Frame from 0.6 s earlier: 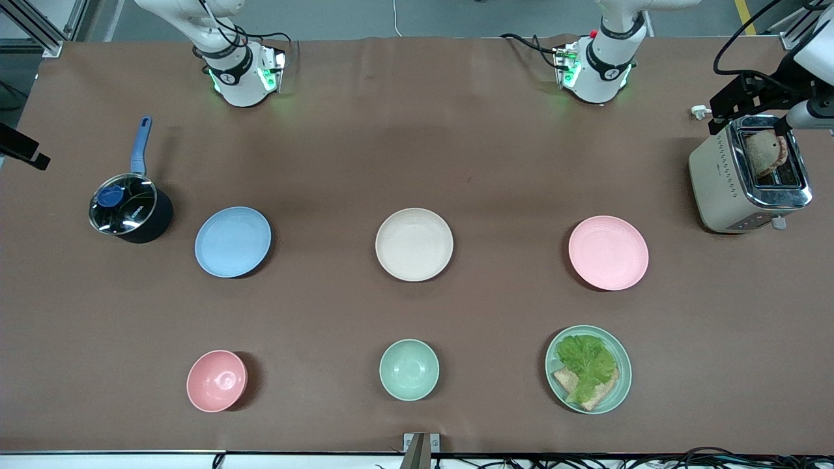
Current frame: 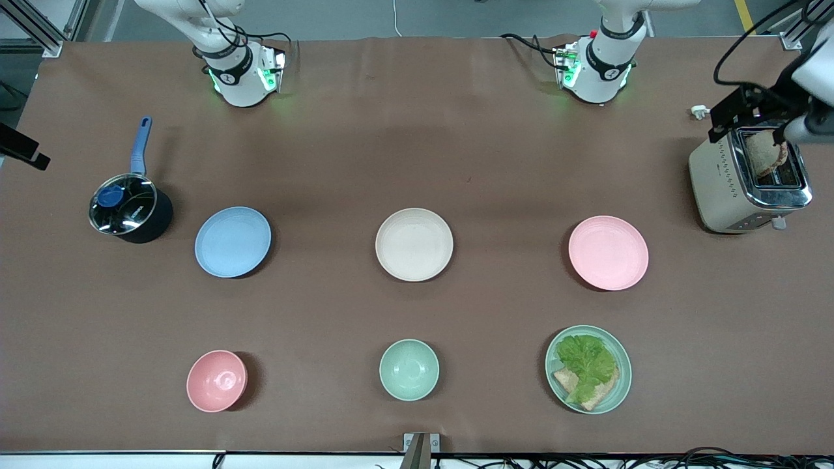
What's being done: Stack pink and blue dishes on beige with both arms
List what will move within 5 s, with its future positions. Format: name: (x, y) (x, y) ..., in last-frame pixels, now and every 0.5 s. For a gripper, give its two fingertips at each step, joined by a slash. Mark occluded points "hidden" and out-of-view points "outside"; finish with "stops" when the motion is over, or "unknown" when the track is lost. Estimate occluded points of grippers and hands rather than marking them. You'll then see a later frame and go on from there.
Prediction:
pink plate: (609, 253) (609, 253) (609, 253) (609, 253) (608, 253) (593, 253) (523, 248) (437, 245) (422, 244) (417, 245) (414, 245)
blue plate: (233, 242) (233, 242) (233, 242) (233, 242) (233, 242) (234, 242) (236, 241) (241, 242) (228, 242) (253, 247) (330, 247)
robot's left gripper: (712, 139)/(771, 140) (682, 209)/(725, 213) (658, 244)/(691, 251) (637, 251)/(656, 256) (637, 254)/(642, 255) (635, 258)/(636, 258) (563, 245)/(564, 245) (471, 235)/(472, 235) (457, 234)/(459, 234) (449, 235)/(455, 234) (506, 270)/(539, 261)
robot's right gripper: outside/(45, 164) (17, 167)/(66, 173) (101, 246)/(141, 242) (164, 258)/(195, 249) (182, 260)/(208, 250) (195, 256)/(215, 248) (205, 255)/(214, 251) (209, 253)/(211, 253) (188, 248)/(189, 247) (215, 251)/(216, 251) (291, 255)/(293, 255)

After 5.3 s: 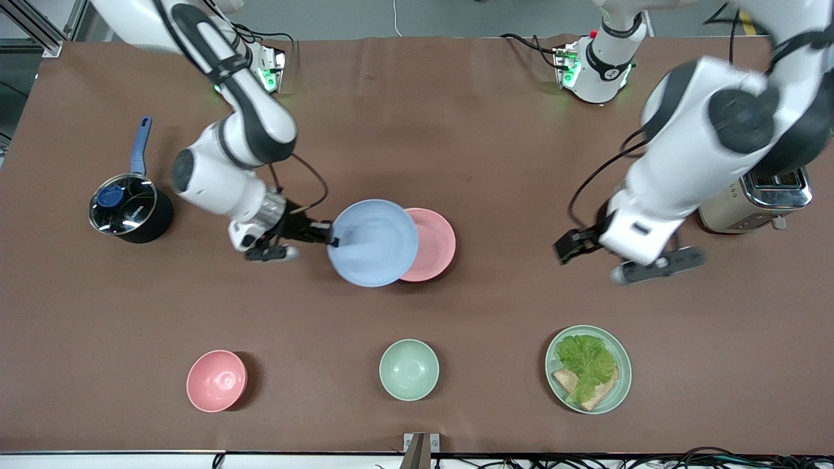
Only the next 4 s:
blue plate: (373, 242) (413, 232) (417, 234) (414, 241) stops
robot's left gripper: (566, 258)/(611, 247) (679, 213)/(736, 209) (729, 159)/(789, 158) (718, 145)/(778, 146) stops
robot's right gripper: (336, 243)/(338, 243) (376, 233)/(378, 233) (381, 234)/(383, 234) (373, 238)/(388, 237) (326, 259)/(355, 257) (212, 256)/(245, 254) (86, 222)/(128, 224) (7, 174)/(56, 183) outside/(41, 177)

